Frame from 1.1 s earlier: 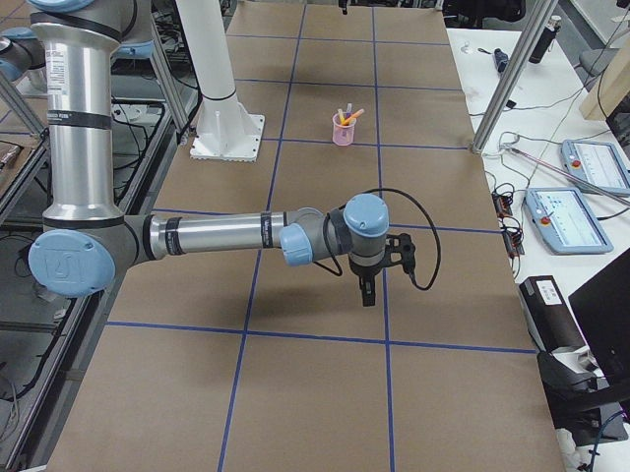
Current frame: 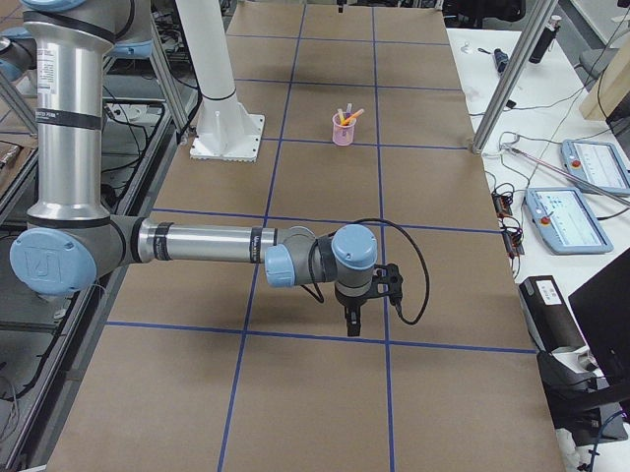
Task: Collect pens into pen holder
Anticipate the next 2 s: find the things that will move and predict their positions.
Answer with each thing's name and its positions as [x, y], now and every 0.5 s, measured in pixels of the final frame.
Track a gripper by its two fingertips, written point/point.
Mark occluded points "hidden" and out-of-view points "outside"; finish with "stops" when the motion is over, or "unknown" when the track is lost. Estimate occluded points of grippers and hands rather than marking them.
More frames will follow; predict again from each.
robot's right gripper: [355, 290]/[358, 323] [373, 273]/[375, 306] stops

